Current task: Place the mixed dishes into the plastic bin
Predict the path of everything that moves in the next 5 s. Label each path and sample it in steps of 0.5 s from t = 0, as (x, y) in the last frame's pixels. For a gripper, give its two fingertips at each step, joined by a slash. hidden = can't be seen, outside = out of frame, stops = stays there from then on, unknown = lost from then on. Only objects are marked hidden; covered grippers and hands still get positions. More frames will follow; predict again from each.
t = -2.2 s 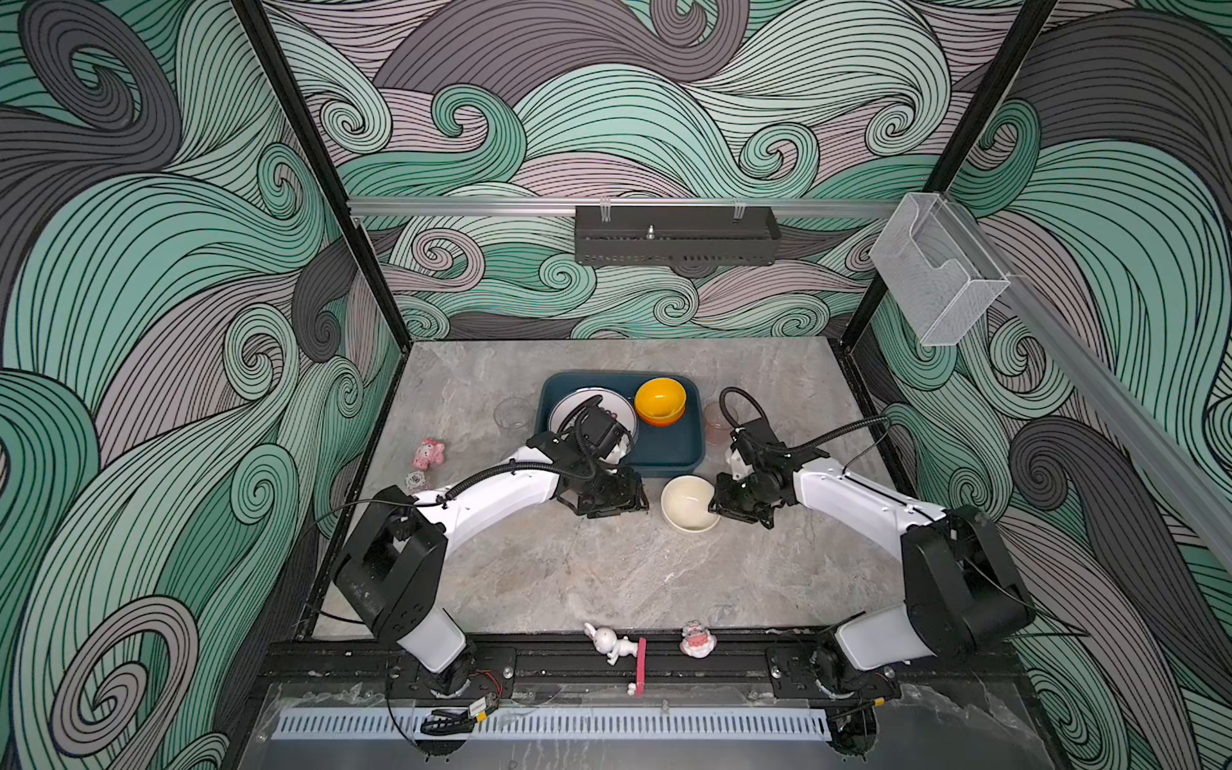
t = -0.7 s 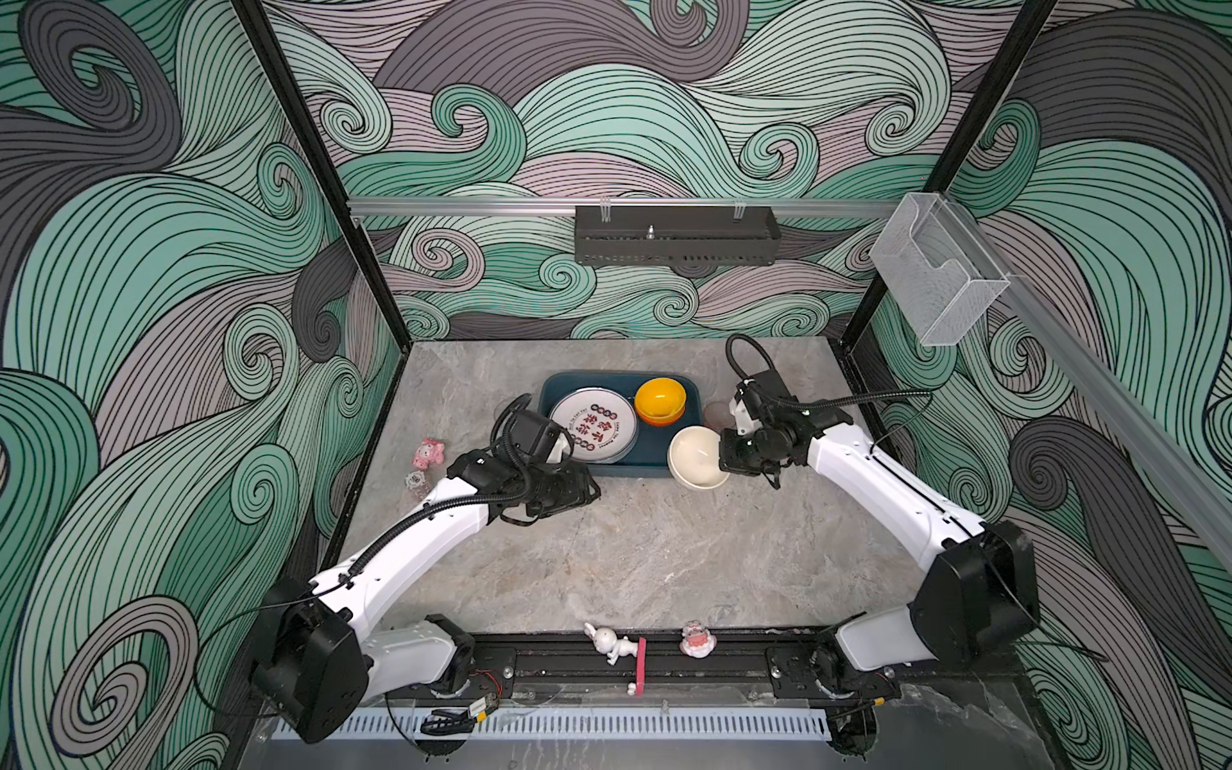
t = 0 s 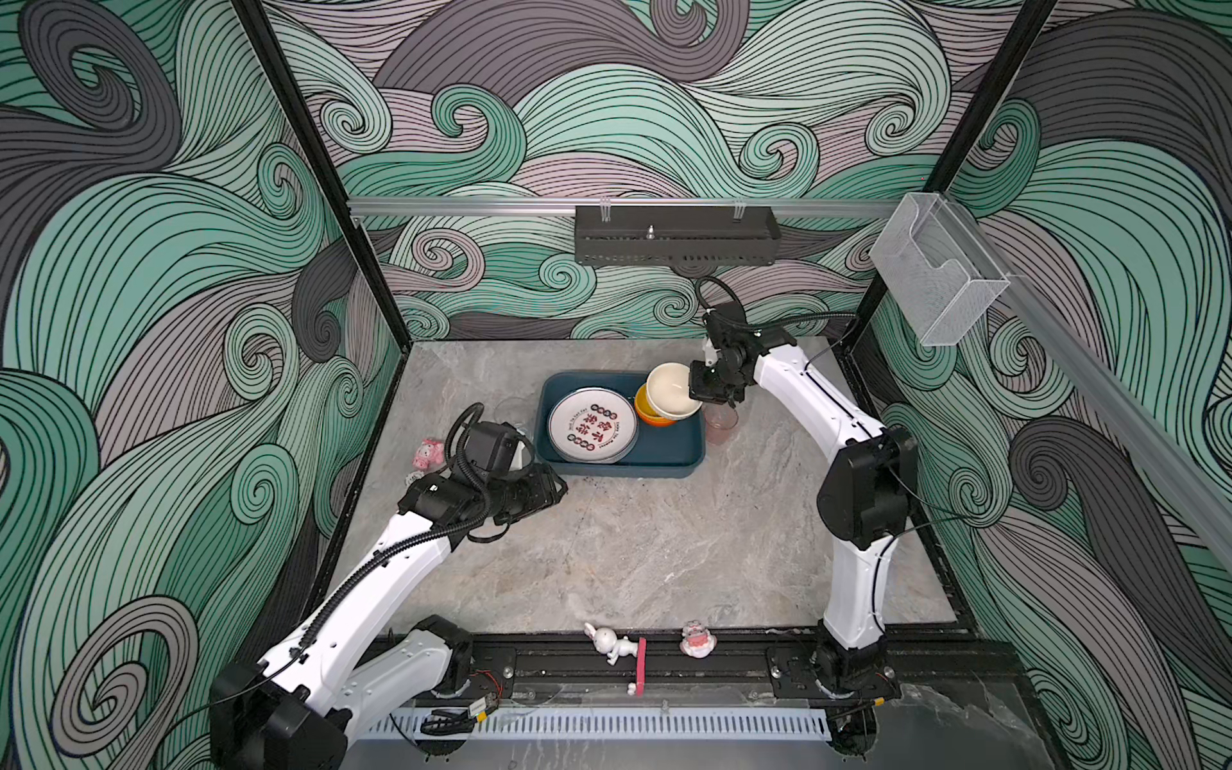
robot's left gripper: (540, 498)/(566, 486) (533, 503)/(559, 490) (534, 507)/(559, 494) (534, 510)/(560, 496) (533, 508)/(558, 494) (526, 493)/(551, 479) (513, 477)/(537, 463) (496, 459)/(518, 443) (485, 439)/(506, 421) (489, 433)/(505, 418) (496, 435)/(503, 428)
robot's right gripper: (697, 396)/(699, 396) (689, 390)/(691, 391) (687, 392)/(689, 392) (683, 395)/(687, 396) (678, 391)/(689, 392) (690, 380)/(703, 382) (696, 418)/(710, 421) (694, 448)/(710, 451) (682, 465)/(698, 466) (683, 483)/(699, 483) (683, 483)/(699, 483)

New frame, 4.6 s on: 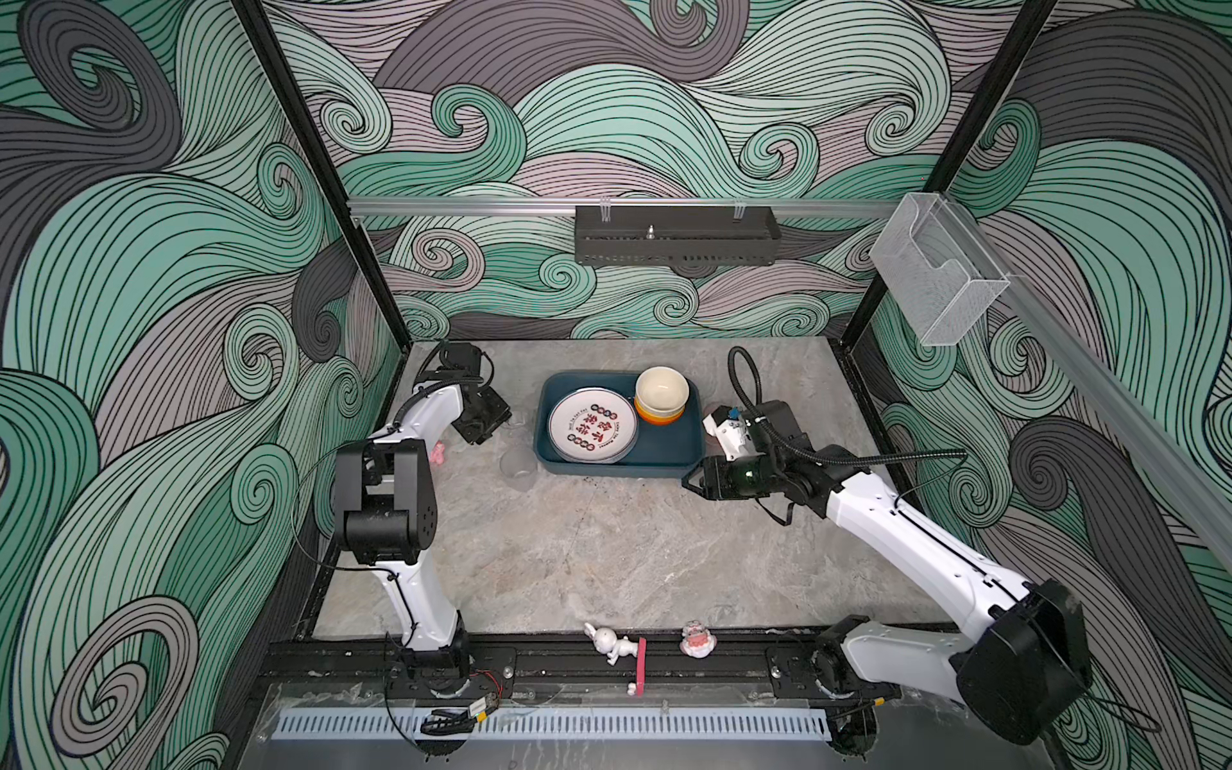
clear faceted cup: (512, 416) (512, 416) (514, 414) (532, 410) (558, 413) (611, 448) (633, 458) (641, 458) (642, 454) (649, 451) (663, 438)
robot's left gripper: (491, 434)/(505, 420) (496, 434)/(501, 429) (488, 429)/(490, 428) (494, 413)/(495, 412) (541, 425)/(542, 425) (590, 451)/(591, 451) (615, 461)/(616, 461) (621, 457)/(622, 457) (621, 451)/(628, 449) (620, 443)/(634, 440) (586, 455)/(603, 451)
robot's right gripper: (683, 483)/(699, 483) (683, 483)/(699, 483) (685, 484)/(701, 484) (692, 472)/(709, 472) (691, 451)/(709, 452) (676, 444)/(694, 445) (648, 444)/(666, 444) (650, 445)/(662, 444) (660, 443)/(664, 442) (672, 437)/(673, 437) (689, 422)/(690, 422)

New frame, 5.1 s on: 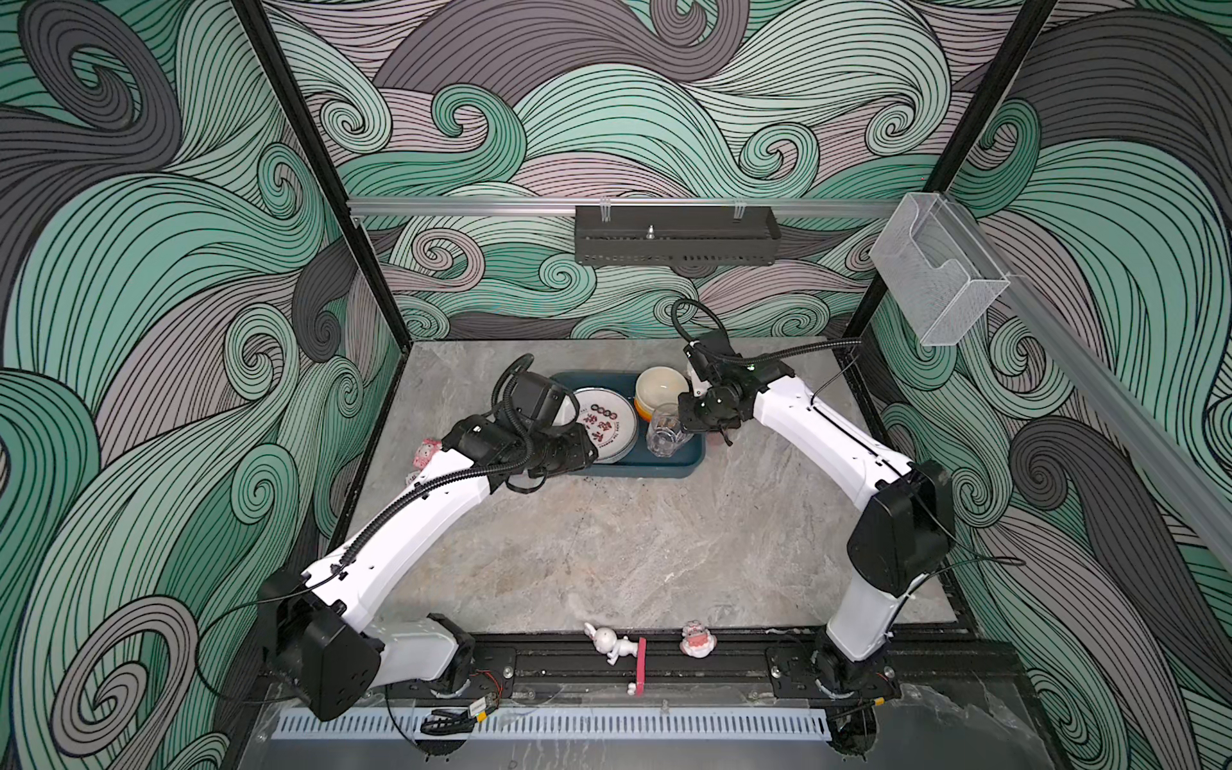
robot's left gripper: (579, 457)/(597, 453) (552, 470)/(569, 463) (545, 473)/(562, 466) (541, 474)/(558, 467) (540, 476)/(557, 468) (538, 477)/(557, 468) (516, 476)/(537, 465) (490, 475)/(512, 460) (493, 476)/(512, 462) (501, 478)/(511, 469) (505, 483)/(506, 482)
robot's right gripper: (691, 423)/(692, 423) (692, 424)/(693, 424) (688, 433)/(689, 433) (687, 431)/(688, 431) (686, 435)/(687, 435) (681, 434)/(692, 433) (693, 419)/(706, 419) (694, 457)/(709, 457) (689, 479)/(703, 478) stops

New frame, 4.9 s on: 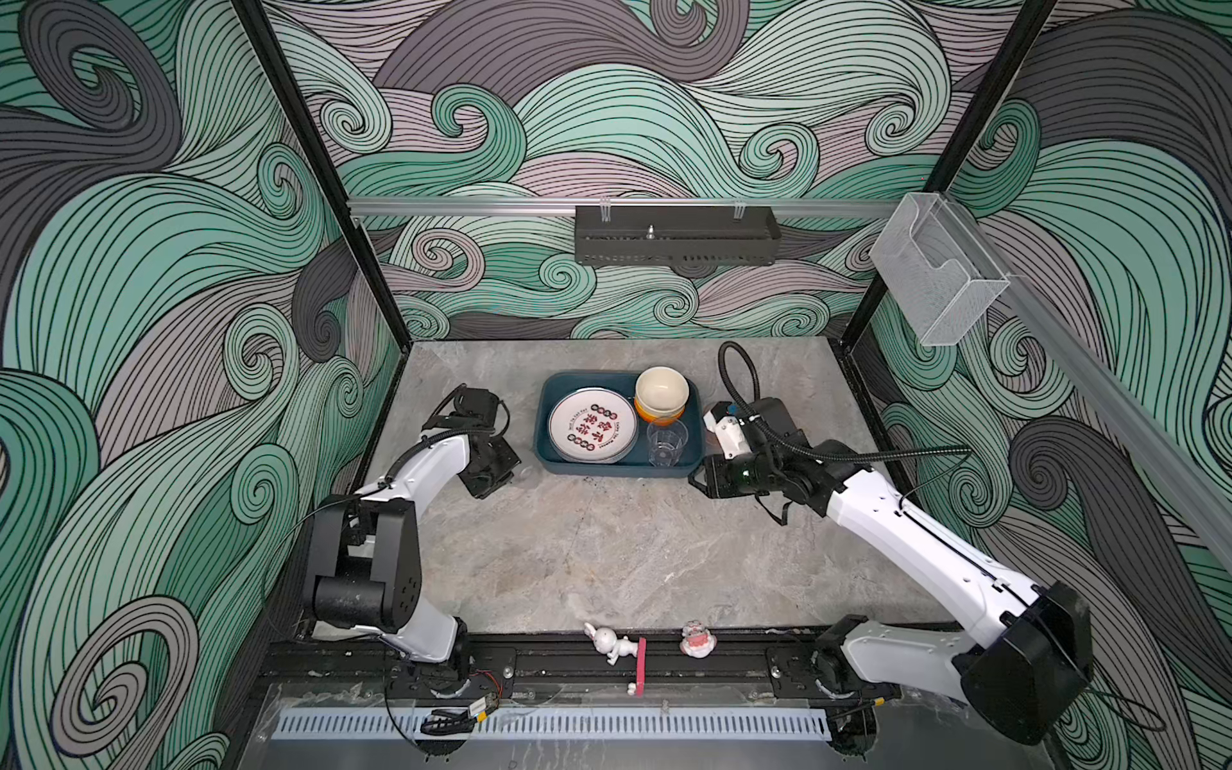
frosted translucent cup: (518, 466) (523, 464) (561, 452) (607, 450) (624, 455) (628, 454) (629, 451) (640, 441) (662, 426) stops
robot's left gripper: (505, 482)/(506, 480) (501, 477)/(502, 476) (540, 463)/(541, 462) (593, 453)/(593, 452) (607, 456)/(608, 456) (612, 455)/(613, 455) (612, 452)/(615, 451) (611, 439)/(621, 437) (595, 447)/(612, 442) (573, 462)/(591, 455) (565, 469)/(584, 461)
robot's right gripper: (689, 480)/(704, 478) (686, 479)/(701, 478) (666, 463)/(681, 461) (650, 446)/(666, 444) (640, 444)/(657, 441) (636, 443)/(652, 440) (645, 440)/(648, 440) (655, 437)/(657, 436) (683, 420)/(684, 420) stops

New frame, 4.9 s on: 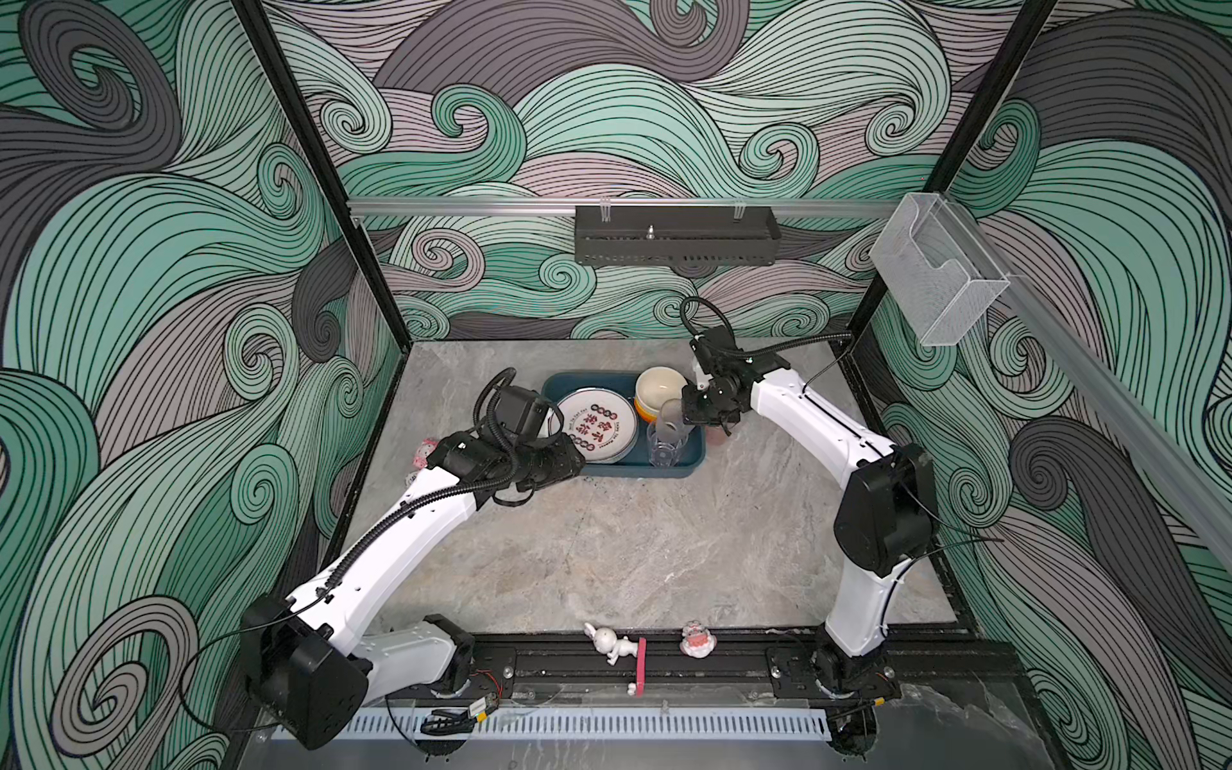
robot's left gripper: (566, 468)/(584, 461) (563, 476)/(581, 468) (559, 475)/(577, 467) (560, 475)/(577, 467) (559, 475)/(577, 466) (559, 476)/(577, 467) (558, 477)/(576, 468) (562, 478)/(580, 469) (582, 478)/(602, 468) (617, 471)/(639, 466) (624, 475)/(646, 471)
robot's right gripper: (693, 417)/(694, 417) (688, 424)/(689, 424) (686, 424)/(687, 424) (683, 426)/(685, 426) (683, 426)/(684, 426) (685, 427)/(686, 427) (682, 426)/(689, 426) (682, 418)/(693, 417) (712, 413)/(727, 414) (733, 408)/(750, 413) (727, 410)/(742, 416)

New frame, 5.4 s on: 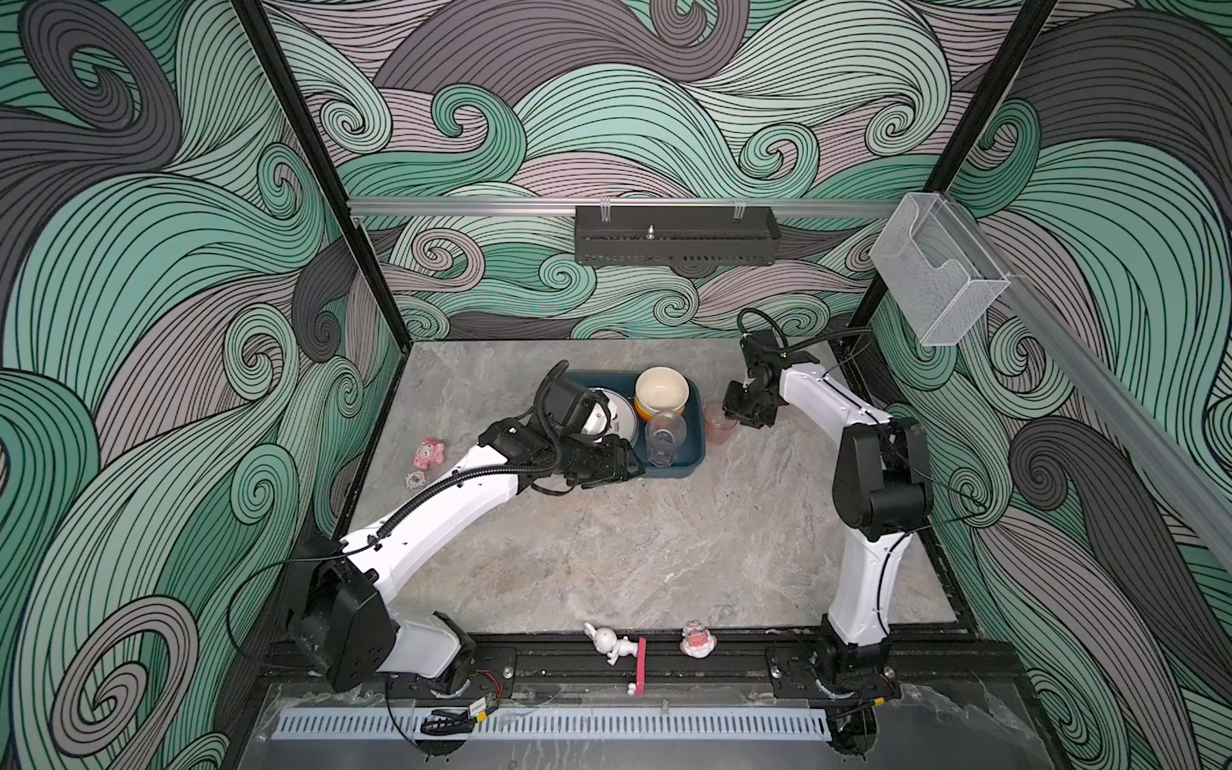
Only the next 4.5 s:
pink translucent cup: (718, 422) (718, 421) (721, 419) (729, 410) (712, 407) (683, 410) (672, 414) (668, 420) stops
robot's left gripper: (623, 475)/(645, 470) (621, 475)/(643, 470) (611, 479)/(634, 475) (588, 474)/(611, 469) (571, 472)/(594, 465) (560, 472)/(583, 463) stops
robot's right gripper: (728, 416)/(741, 421) (733, 422)/(735, 423) (739, 421)/(739, 422) (750, 411)/(751, 412) (734, 408)/(735, 408) (705, 410)/(705, 410) (696, 407)/(697, 407) (692, 412)/(693, 412) (688, 418)/(689, 418) (680, 418)/(687, 417)

